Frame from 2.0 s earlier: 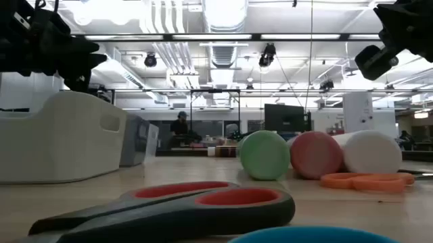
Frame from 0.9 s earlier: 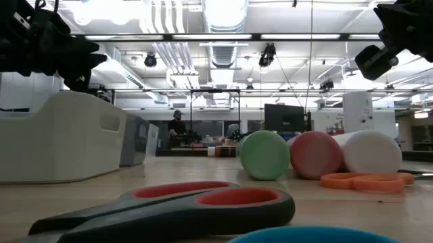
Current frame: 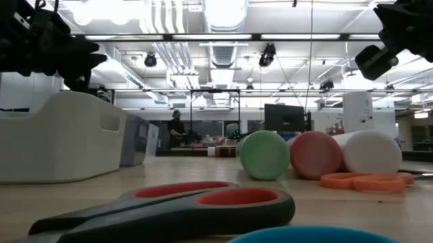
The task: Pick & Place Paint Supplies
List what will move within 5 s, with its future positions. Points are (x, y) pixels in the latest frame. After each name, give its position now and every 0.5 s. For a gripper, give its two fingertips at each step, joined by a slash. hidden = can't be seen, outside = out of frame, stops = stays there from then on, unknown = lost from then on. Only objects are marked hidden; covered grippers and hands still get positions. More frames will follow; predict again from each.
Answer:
robot's right gripper: (376, 10)/(376, 10) (376, 10)/(376, 10) (376, 10)/(376, 10) (376, 10)/(376, 10) (376, 10)/(376, 10) (376, 10)/(376, 10) (356, 13)/(356, 14) outside (317, 1)/(317, 1) (267, 53)/(267, 53) (234, 74)/(234, 74)

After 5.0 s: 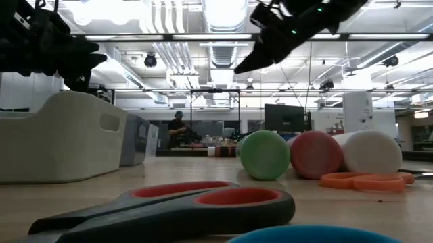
robot's right gripper: (234, 74)/(234, 74) (219, 97)/(219, 97) (224, 101)/(224, 101) (229, 102)/(230, 103) (227, 97)/(227, 98) (226, 130)/(228, 131) (224, 134)/(226, 135) (227, 147)/(229, 148) (231, 158)/(232, 158) stops

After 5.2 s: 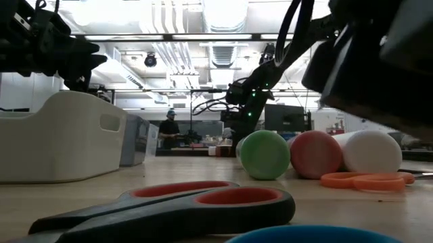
small brown paint bottle with white cap: (226, 151) (218, 127) (192, 81) (162, 43) (152, 73) (141, 95) (135, 107) (137, 116) (139, 120) (139, 120) hidden
robot's right gripper: (231, 156)/(232, 156) (223, 131)/(224, 131) (199, 84)/(200, 87) (167, 47)/(169, 52) (144, 74)/(147, 78) (137, 104)/(142, 107) (133, 117)/(139, 120) (133, 124)/(138, 126) (132, 126)/(138, 128) (129, 125)/(137, 128) (128, 124)/(137, 127)

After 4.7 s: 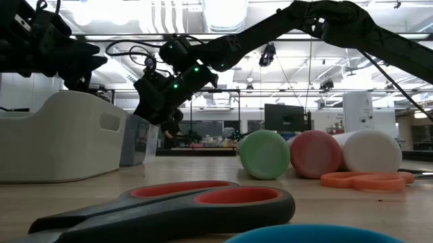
robot's right gripper: (128, 125)/(137, 128) (128, 112)/(136, 115) (147, 64)/(150, 70) (230, 44)/(231, 51) (289, 52)/(296, 63) (329, 75)/(344, 83) (332, 90)/(350, 92) (341, 119)/(366, 121) (331, 131)/(357, 135) (327, 142)/(354, 148) (324, 144)/(350, 150)

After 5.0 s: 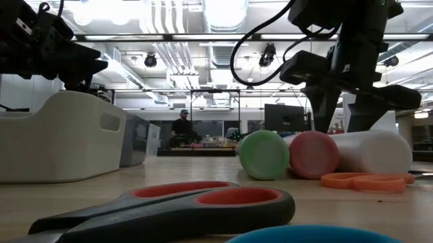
white paint bottle: (363, 152) (361, 152) (363, 152) (369, 152) (374, 152) (366, 140) (318, 98) (259, 77) (213, 77) (171, 83) (138, 86)
robot's right gripper: (324, 144)/(350, 150) (320, 145)/(352, 152) (316, 146)/(355, 155) (323, 161)/(361, 167) (329, 162)/(355, 166) (322, 143)/(345, 149) (285, 83)/(298, 93) (237, 61)/(245, 67) (189, 56)/(194, 61) (143, 65)/(149, 67) (122, 76)/(128, 76)

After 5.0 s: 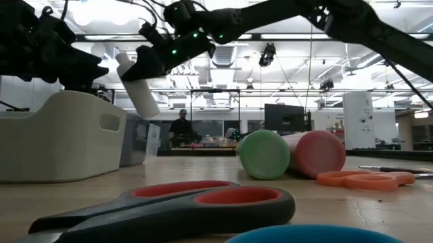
white paint bottle: (138, 86) (137, 102) (139, 115) (145, 123) (150, 123) stops
robot's right gripper: (122, 76)/(128, 76) (118, 90)/(125, 91) (122, 103)/(129, 104) (129, 115)/(137, 116) (128, 112)/(137, 114) (129, 87)/(137, 88) (131, 71)/(139, 74) (142, 53)/(150, 57) (190, 49)/(198, 54) (247, 72)/(260, 85) (283, 101)/(305, 107)

